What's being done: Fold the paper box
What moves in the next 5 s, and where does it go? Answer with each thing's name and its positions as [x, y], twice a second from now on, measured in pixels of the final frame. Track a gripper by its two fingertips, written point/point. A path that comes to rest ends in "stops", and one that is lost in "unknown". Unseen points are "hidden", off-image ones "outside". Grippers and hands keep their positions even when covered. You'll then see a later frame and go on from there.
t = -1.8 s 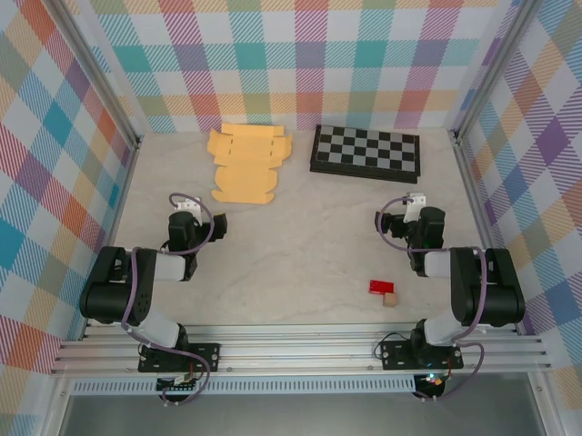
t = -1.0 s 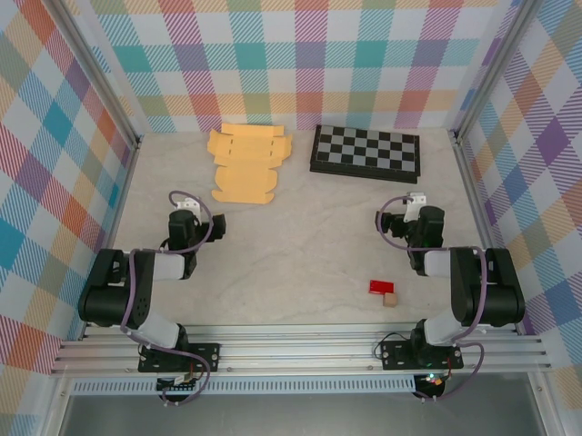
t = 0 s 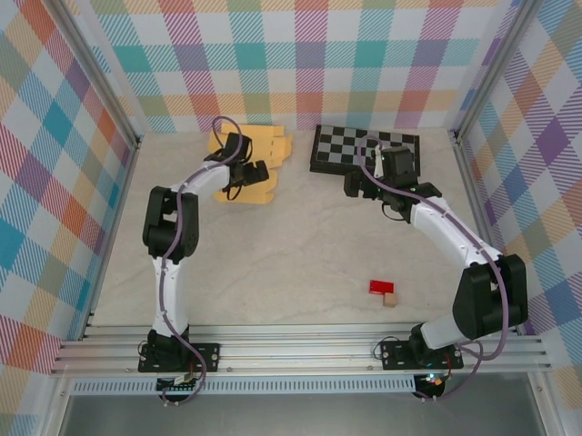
yellow paper box: [248, 162] [255, 184] [264, 212] [268, 224] [268, 224] [279, 229] [297, 237] [297, 237] [298, 220] stops
robot's left gripper: [234, 183]/[261, 175] [242, 203]/[270, 197] [262, 255]/[293, 254] [207, 227]/[236, 212] [201, 228]/[226, 210] [212, 220]/[233, 207] [241, 219]/[261, 210] [261, 207]/[270, 206] [260, 190]/[260, 190] [261, 192]/[262, 192] [262, 194]/[262, 195]
robot's right gripper: [351, 182]/[382, 182] [349, 189]/[380, 189] [349, 200]/[380, 202] [306, 213]/[336, 208] [265, 223]/[292, 212] [285, 245]/[311, 233] [299, 253]/[325, 237] [305, 217]/[323, 202] [320, 191]/[328, 178] [321, 192]/[322, 179] [327, 186]/[329, 171]

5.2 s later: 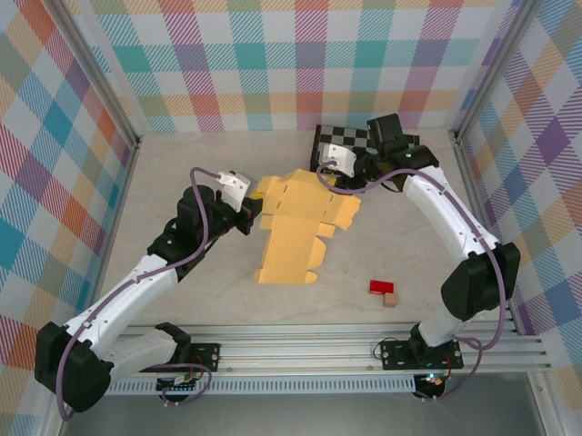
yellow paper box: [299, 221] [300, 223] [300, 225] [303, 222] [313, 221] [318, 233] [315, 237] [318, 238] [319, 237] [316, 238] [313, 239]
robot's left gripper: [263, 195]/[264, 195] [264, 196]/[265, 197] [264, 197]/[265, 198] [240, 187]/[252, 189] [270, 141]/[281, 143] [284, 182]/[293, 190] [290, 191]/[297, 201] [303, 202]/[303, 202] [286, 191]/[299, 205] [246, 249]/[260, 250] [262, 238]/[274, 240]
robot's right gripper: [328, 184]/[330, 168] [329, 189]/[330, 178] [331, 190]/[331, 185] [339, 188]/[339, 188] [341, 182]/[341, 181] [337, 194]/[337, 194] [335, 196]/[335, 196] stops

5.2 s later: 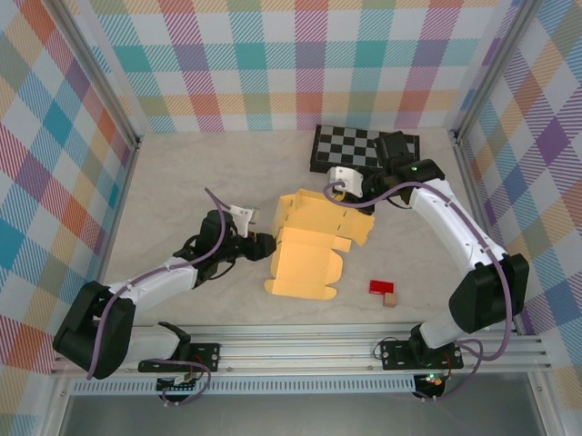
yellow paper box: [313, 240] [321, 240] [319, 243] [321, 251] [324, 251] [323, 246] [323, 245] [323, 247] [324, 253] [324, 258] [324, 259]
robot's left gripper: [266, 237]/[278, 240] [281, 237]/[292, 241] [273, 233]/[287, 236] [253, 226]/[268, 230] [250, 232]/[265, 237] [271, 226]/[285, 235] [247, 208]/[263, 217] [258, 211]/[271, 220] [275, 217]/[284, 227] [289, 228]/[300, 239] [289, 228]/[304, 238]
robot's right gripper: [336, 199]/[336, 198] [337, 196]/[337, 196] [338, 200]/[338, 200] [334, 210]/[334, 210] [331, 214]/[331, 214] [331, 211]/[331, 210] [332, 213]/[332, 213] [332, 215]/[332, 215] [333, 220]/[333, 220] stops

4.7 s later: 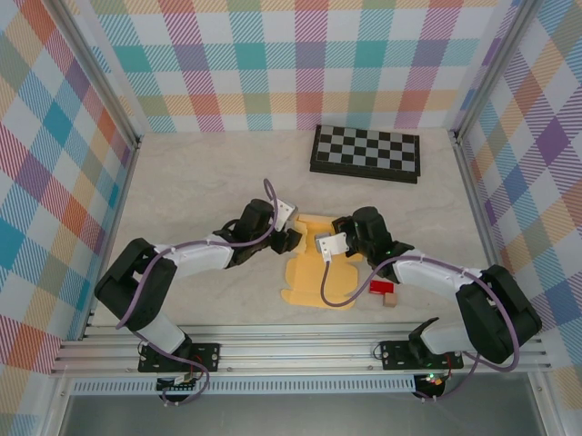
robot's left gripper: [286, 225]/[299, 234] [289, 230]/[305, 240] [279, 239]/[296, 249] [272, 250]/[289, 260] [251, 236]/[275, 245] [249, 242]/[270, 247] [273, 240]/[289, 250] [277, 242]/[294, 253] [271, 237]/[290, 245] [288, 229]/[306, 238] [295, 228]/[296, 229]
robot's right gripper: [333, 225]/[333, 225] [332, 226]/[332, 225] [329, 232]/[329, 232] [328, 235]/[328, 235] [329, 237]/[329, 237] [329, 237]/[329, 237] stops

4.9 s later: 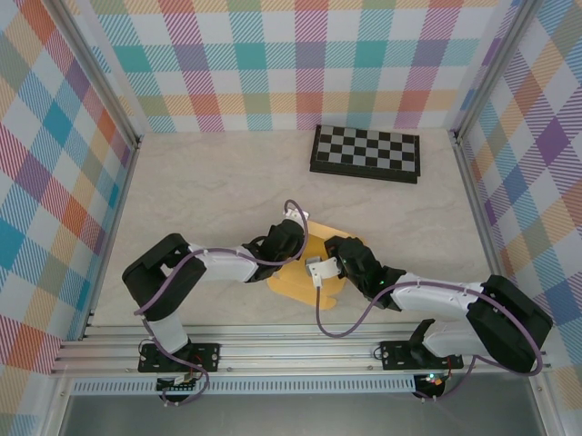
yellow paper box: [317, 260] [315, 261] [315, 261] [315, 260] [314, 259] [314, 259] [311, 254] [309, 250] [307, 248] [307, 245] [307, 242]
robot's left gripper: [295, 229]/[297, 230] [293, 228]/[295, 229] [292, 229]/[294, 230] [290, 232]/[297, 236] [271, 238]/[283, 244] [285, 231]/[296, 235] [289, 225]/[291, 225] [279, 225]/[291, 230] [286, 219]/[288, 219] [286, 219]/[287, 219] [280, 218]/[282, 219]
robot's right gripper: [327, 242]/[327, 242] [331, 230]/[333, 219] [328, 221]/[337, 212] [324, 228]/[333, 221] [324, 227]/[333, 221] [323, 227]/[332, 221] [322, 224]/[331, 219] [322, 224]/[331, 220] [322, 224]/[330, 220] [322, 223]/[334, 218] [321, 213]/[336, 212]

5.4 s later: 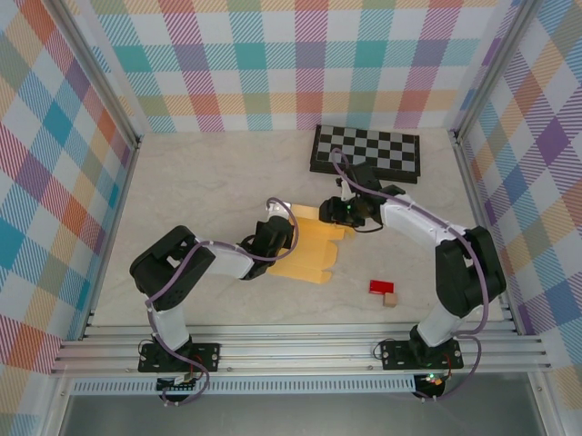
robot's right gripper: [321, 217]/[334, 219] [320, 216]/[328, 218] [327, 217]/[337, 219] [336, 221]/[340, 222] [341, 215]/[343, 216] [330, 213]/[332, 215] [316, 221]/[317, 222] [316, 221]/[317, 223] [343, 202]/[348, 204] [350, 201]/[361, 197] [329, 215]/[337, 209]

